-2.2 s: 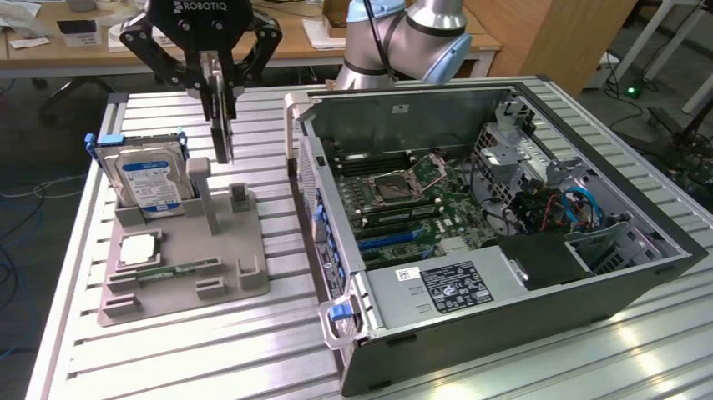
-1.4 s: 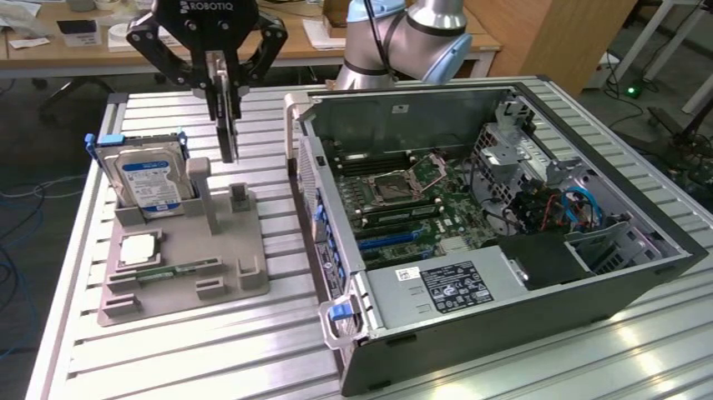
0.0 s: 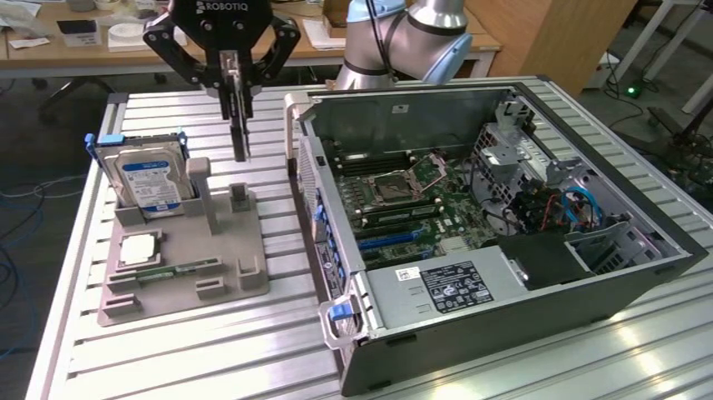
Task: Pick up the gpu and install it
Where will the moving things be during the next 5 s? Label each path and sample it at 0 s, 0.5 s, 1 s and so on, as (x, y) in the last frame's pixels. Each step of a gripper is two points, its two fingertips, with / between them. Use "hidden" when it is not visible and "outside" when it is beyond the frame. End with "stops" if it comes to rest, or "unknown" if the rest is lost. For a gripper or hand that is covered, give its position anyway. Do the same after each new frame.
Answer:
black graphics card: (236, 111) (240, 111) (243, 111) (247, 110) (250, 110) (254, 110) (258, 110) (262, 109) (266, 109) (270, 109) (274, 109)
gripper: (245, 115)/(229, 116) (249, 115)/(232, 116) (253, 114)/(236, 116) (255, 114)/(238, 115) (257, 114)/(241, 115) (262, 114)/(245, 115) (265, 114)/(248, 115) (269, 113)/(252, 115) (273, 113)/(257, 114) (277, 113)/(261, 114) (280, 113)/(264, 114)

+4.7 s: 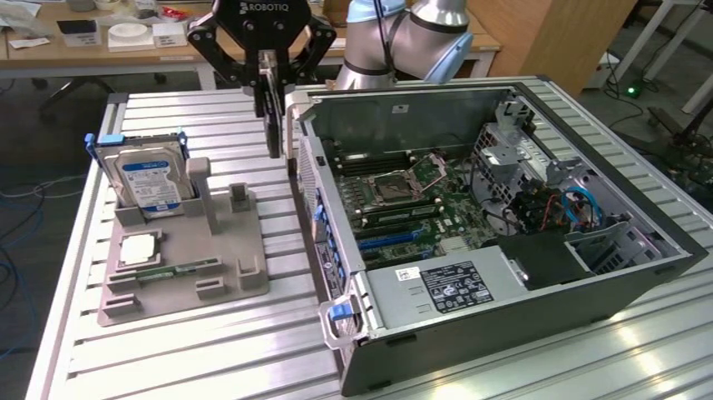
black graphics card: (272, 109) (275, 109) (279, 109) (283, 108) (287, 108) (291, 108) (295, 108) (298, 107) (302, 107) (305, 107) (308, 107)
gripper: (278, 113)/(262, 114) (281, 113)/(265, 114) (285, 112)/(269, 113) (288, 112)/(273, 113) (292, 112)/(276, 113) (295, 112)/(280, 113) (299, 111)/(283, 112) (302, 111)/(286, 112) (305, 111)/(289, 112) (308, 111)/(292, 112) (312, 111)/(296, 112)

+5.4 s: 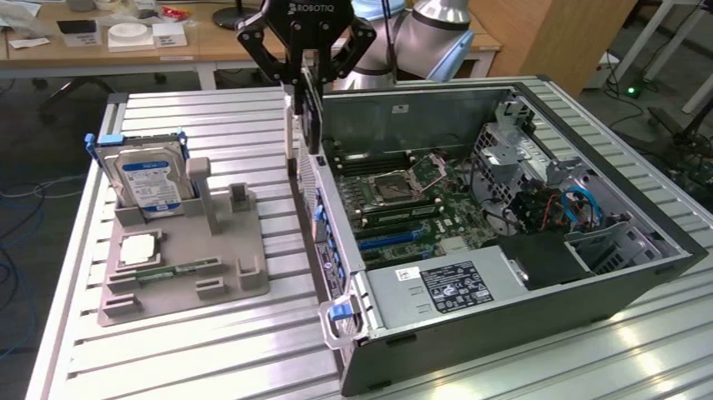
black graphics card: (311, 107) (315, 107) (318, 106) (323, 106) (327, 106) (331, 106) (336, 106) (340, 106) (345, 106) (349, 105) (353, 105)
gripper: (314, 110)/(299, 111) (318, 110)/(302, 111) (321, 110)/(306, 111) (325, 110)/(310, 111) (329, 110)/(314, 111) (334, 109)/(319, 110) (338, 109)/(323, 110) (342, 109)/(327, 110) (346, 109)/(331, 110) (350, 109)/(336, 109) (354, 108)/(340, 109)

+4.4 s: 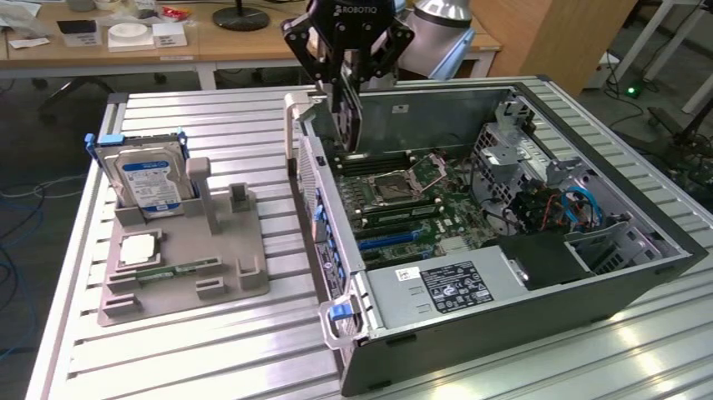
black graphics card: (348, 106) (352, 105) (357, 104) (361, 104) (364, 104) (369, 104) (373, 104) (378, 104) (383, 104) (387, 103) (390, 103)
gripper: (349, 109)/(335, 110) (354, 108)/(339, 109) (358, 108)/(344, 109) (362, 108)/(348, 109) (366, 108)/(352, 109) (370, 107)/(356, 108) (374, 107)/(360, 108) (377, 107)/(364, 108) (383, 107)/(369, 108) (387, 107)/(373, 108) (391, 106)/(377, 107)

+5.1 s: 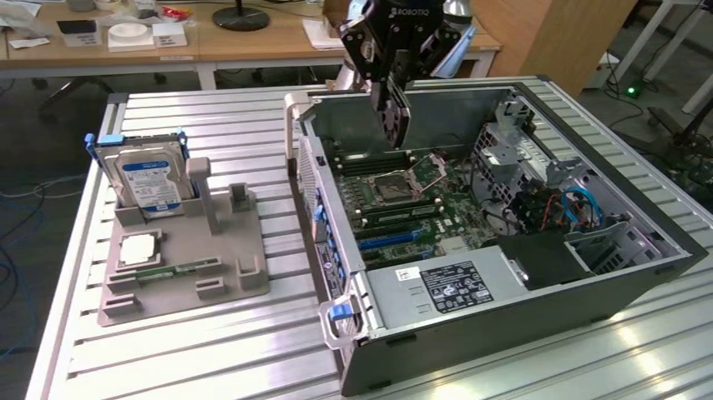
black graphics card: (391, 103) (395, 103) (399, 103) (403, 103) (407, 103) (410, 103) (414, 103) (417, 102) (421, 102) (424, 102) (428, 102)
gripper: (391, 106)/(378, 107) (395, 106)/(381, 107) (399, 106)/(385, 107) (403, 106)/(389, 107) (406, 106)/(393, 107) (410, 106)/(397, 106) (414, 105)/(401, 106) (417, 105)/(404, 106) (420, 105)/(408, 106) (424, 105)/(411, 105) (427, 104)/(415, 105)

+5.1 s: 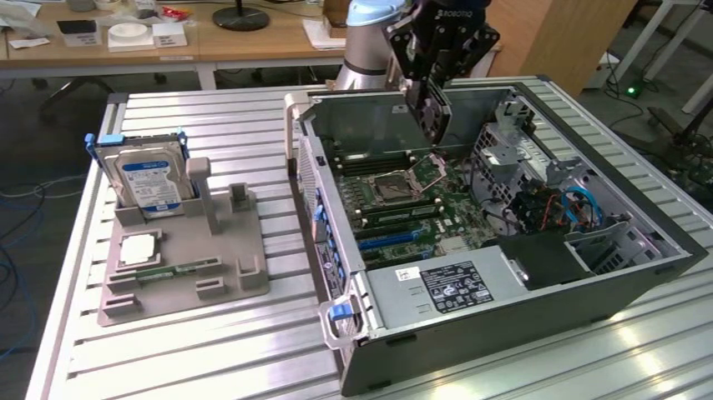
black graphics card: (429, 102) (432, 102) (436, 102) (440, 101) (444, 101) (448, 101) stops
gripper: (428, 104)/(415, 105) (432, 104)/(419, 105) (436, 104)/(424, 105) (441, 104)/(428, 105) (446, 104)/(433, 104) stops

